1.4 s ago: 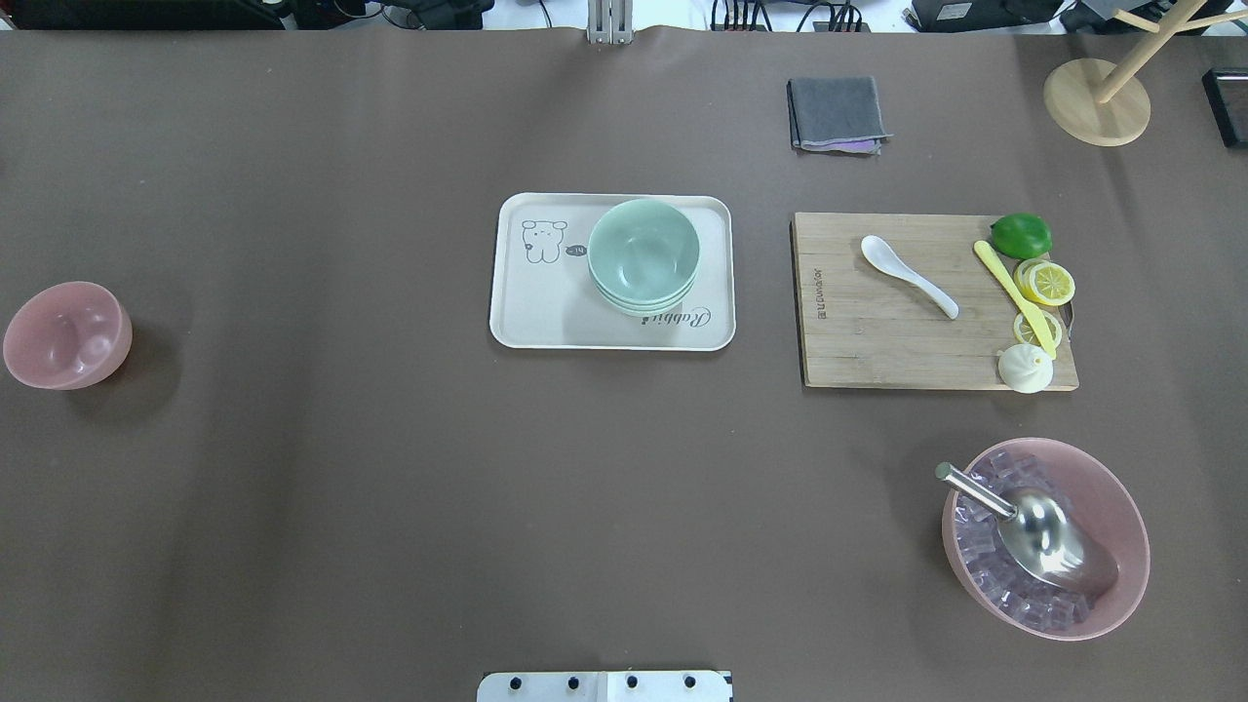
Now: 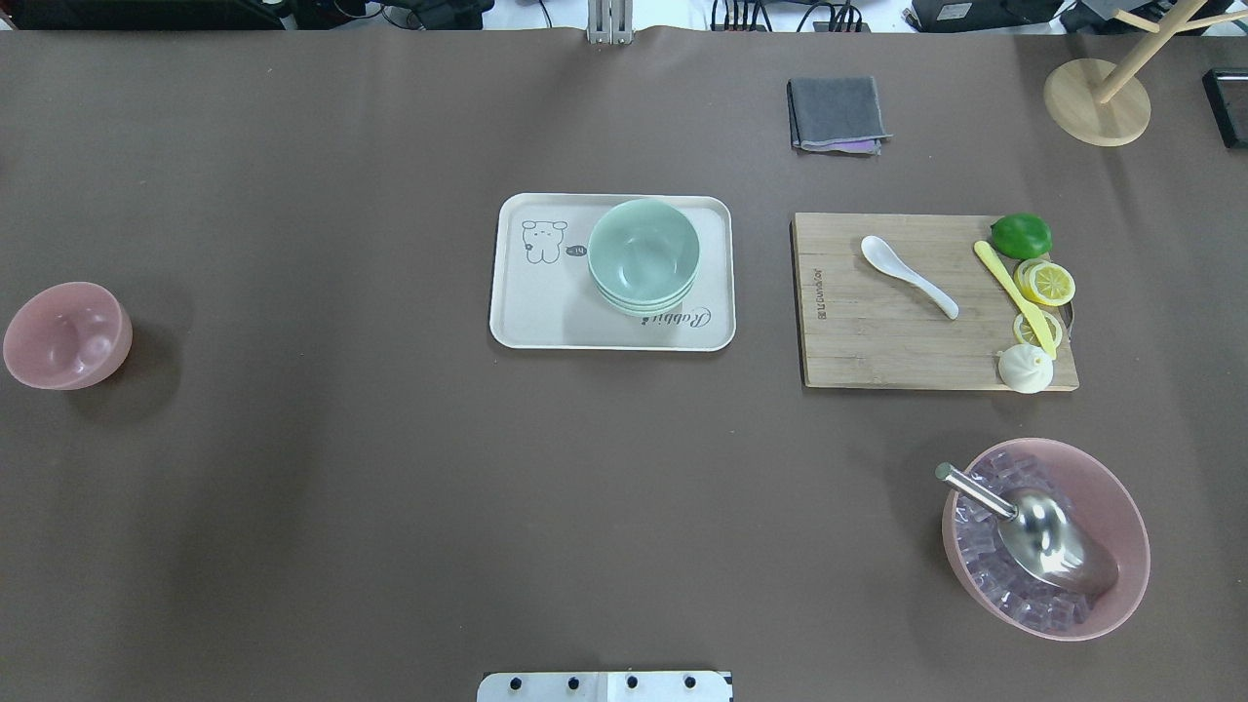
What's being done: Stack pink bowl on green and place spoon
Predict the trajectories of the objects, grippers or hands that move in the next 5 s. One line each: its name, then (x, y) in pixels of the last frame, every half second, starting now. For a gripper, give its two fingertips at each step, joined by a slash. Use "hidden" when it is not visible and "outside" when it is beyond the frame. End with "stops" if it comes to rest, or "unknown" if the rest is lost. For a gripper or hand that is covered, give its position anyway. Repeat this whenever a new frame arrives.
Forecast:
small pink bowl: (66, 335) (66, 335) (66, 335) (66, 335) (66, 335) (71, 332) (85, 324) (126, 291) (232, 246) (424, 222) (593, 239)
robot's left gripper: outside outside outside outside outside/(51, 286) (26, 290)/(64, 306) (45, 301)/(49, 303) (68, 292)/(70, 293) (168, 233)/(170, 233) (365, 222)/(368, 221) (537, 246)/(540, 245)
robot's right gripper: outside outside outside (1123, 282)/(1177, 260) (1090, 285)/(1146, 264) (1089, 285)/(1145, 263) stops

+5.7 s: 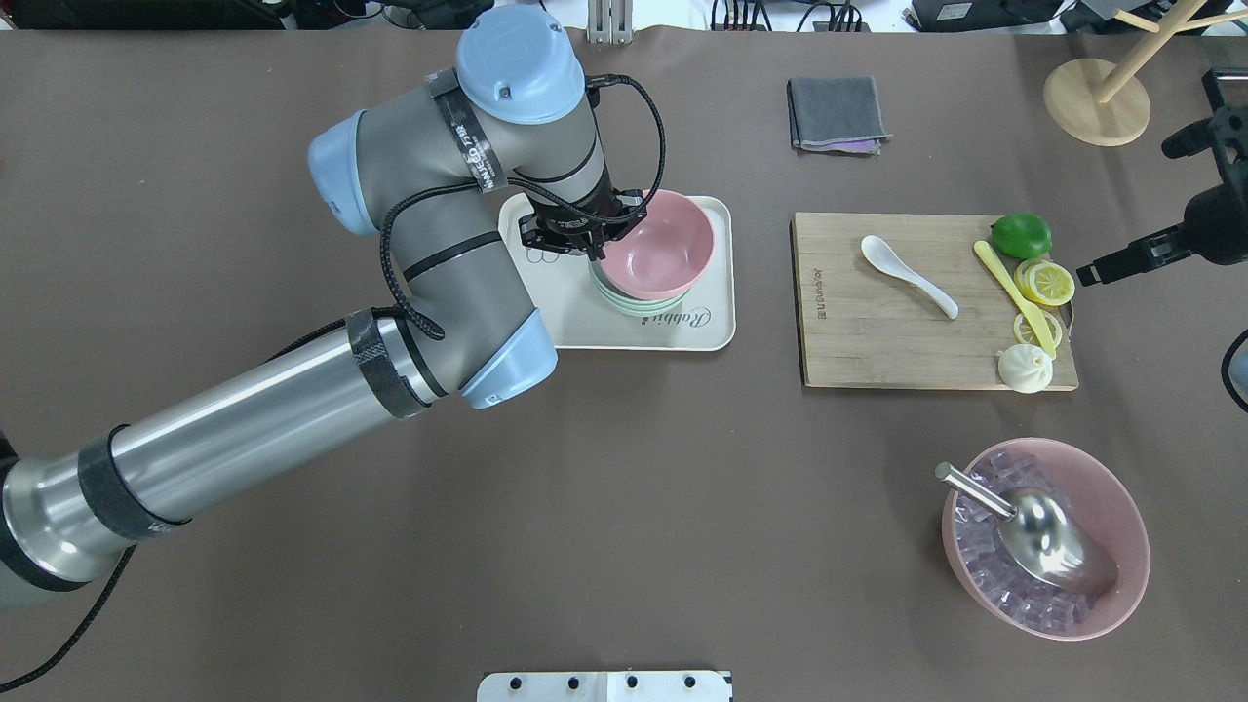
robot's left gripper: (595, 252)/(598, 252) (589, 251)/(592, 250) (586, 256)/(589, 255) (588, 259)/(591, 258) (523, 234)/(580, 228) (247, 183)/(320, 195) outside/(16, 202) outside outside stops
robot's right gripper: (1081, 277)/(1137, 255) (1078, 274)/(1134, 252) (1077, 273)/(1133, 251) (1077, 272)/(1133, 250) (1069, 263)/(1124, 241) (1049, 256)/(1103, 229) (1034, 272)/(1079, 232) (959, 295)/(1001, 250) (917, 309)/(956, 269) (920, 310)/(946, 283) (922, 310)/(942, 289)

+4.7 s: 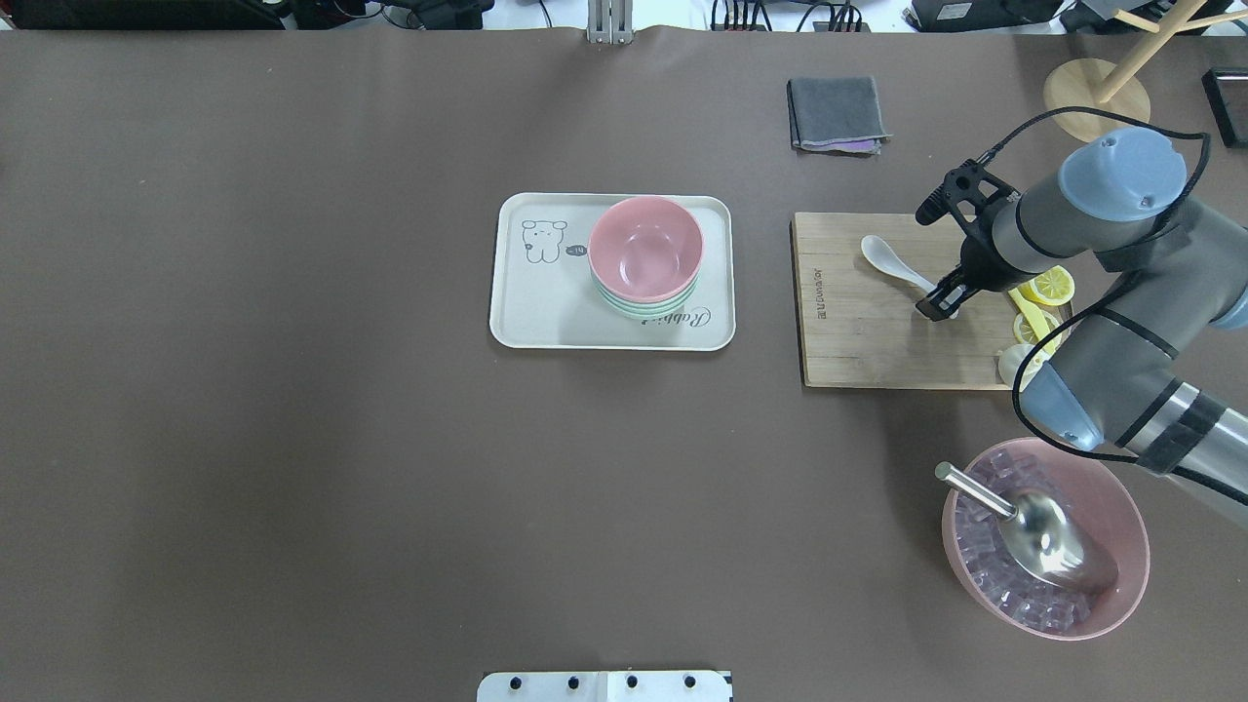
white ceramic spoon: (907, 275) (907, 271) (889, 246) (821, 213) (707, 244) (674, 260) (647, 275) stops
robot's right gripper: (921, 310)/(944, 287) (925, 305)/(935, 294) (911, 282)/(919, 274) (829, 252)/(842, 247) (702, 281)/(717, 281) (645, 297)/(660, 298) (642, 295)/(668, 295) (631, 271)/(708, 272) (721, 211)/(799, 209) (885, 155)/(967, 147) (1090, 154)/(1170, 149)

